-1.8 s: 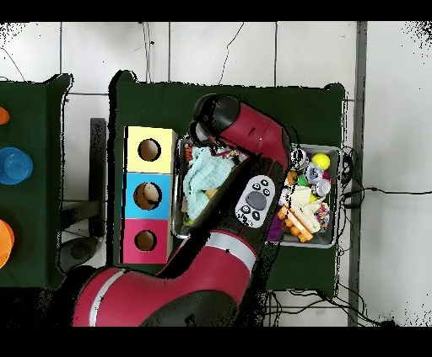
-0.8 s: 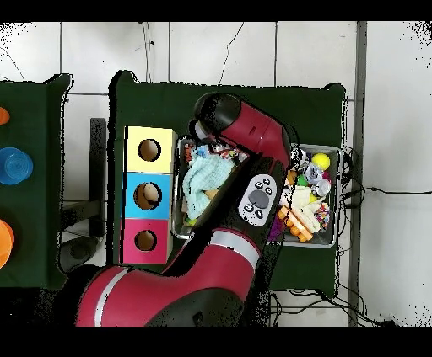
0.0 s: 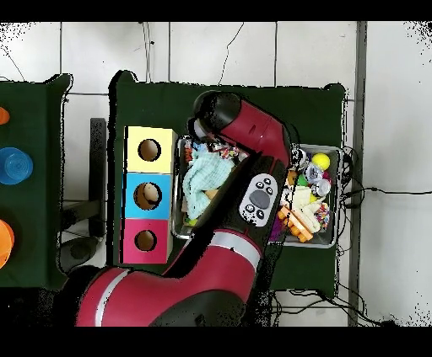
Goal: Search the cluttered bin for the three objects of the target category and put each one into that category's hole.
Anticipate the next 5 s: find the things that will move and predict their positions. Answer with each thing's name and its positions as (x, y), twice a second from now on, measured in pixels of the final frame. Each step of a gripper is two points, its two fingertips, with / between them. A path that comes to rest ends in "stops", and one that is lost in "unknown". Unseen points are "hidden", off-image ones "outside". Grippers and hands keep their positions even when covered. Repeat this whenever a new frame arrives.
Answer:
black-and-white patterned ball: (200, 149) (199, 148) (198, 147) hidden hidden hidden hidden hidden hidden (180, 164) (176, 164)
gripper: (215, 140)/(215, 140) (214, 139)/(214, 139) (206, 142)/(206, 142) (193, 155)/(193, 155) (197, 158)/(197, 158) (203, 162)/(203, 162) (191, 171)/(191, 171) (186, 173)/(186, 173) (184, 173)/(184, 173) (181, 170)/(181, 170) (177, 169)/(177, 169)

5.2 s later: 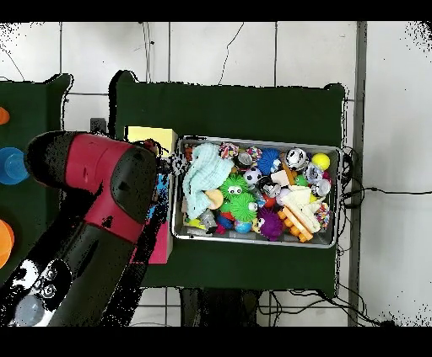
black-and-white patterned ball: (176, 164) (170, 165) (153, 179) (147, 186) (156, 188) (163, 186) (166, 182) (160, 179) (148, 177) (139, 174) (138, 175)
gripper: (175, 168)/(175, 168) (170, 167)/(170, 167) (153, 181)/(153, 181) (143, 190)/(143, 190) (151, 193)/(151, 193) (159, 192)/(159, 192) (162, 186)/(162, 186) (158, 182)/(158, 182) (141, 179)/(141, 179) (134, 176)/(134, 176) (132, 175)/(132, 175)

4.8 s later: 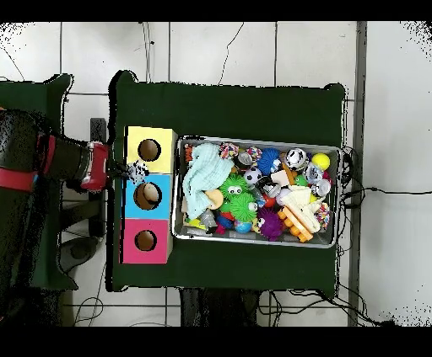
black-and-white patterned ball: (138, 172) (137, 183) (148, 185) (173, 188) (177, 191) (179, 194) (175, 196) (164, 194) (157, 191) (155, 189) (153, 186)
gripper: (132, 175)/(132, 175) (130, 188)/(130, 188) (143, 192)/(143, 192) (168, 194)/(168, 194) (173, 198)/(173, 198) (176, 199)/(176, 199) (171, 201)/(171, 201) (158, 198)/(158, 198) (153, 194)/(153, 194) (152, 194)/(152, 194) (149, 189)/(149, 189)

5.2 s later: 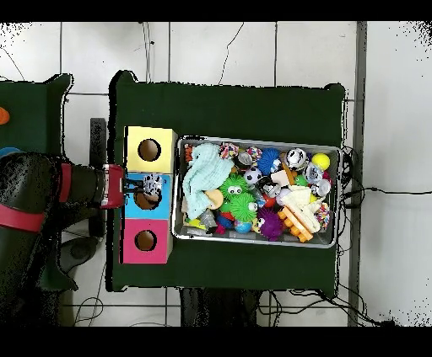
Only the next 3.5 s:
black-and-white patterned ball: (153, 185) (152, 183) (150, 183) (147, 184) (137, 188) (127, 196) (127, 205) (136, 204)
gripper: (148, 188)/(148, 188) (147, 186)/(147, 186) (144, 188)/(144, 188) (142, 188)/(142, 188) (132, 191)/(132, 191) (120, 201)/(120, 201) (124, 210)/(124, 210) (133, 210)/(133, 210)

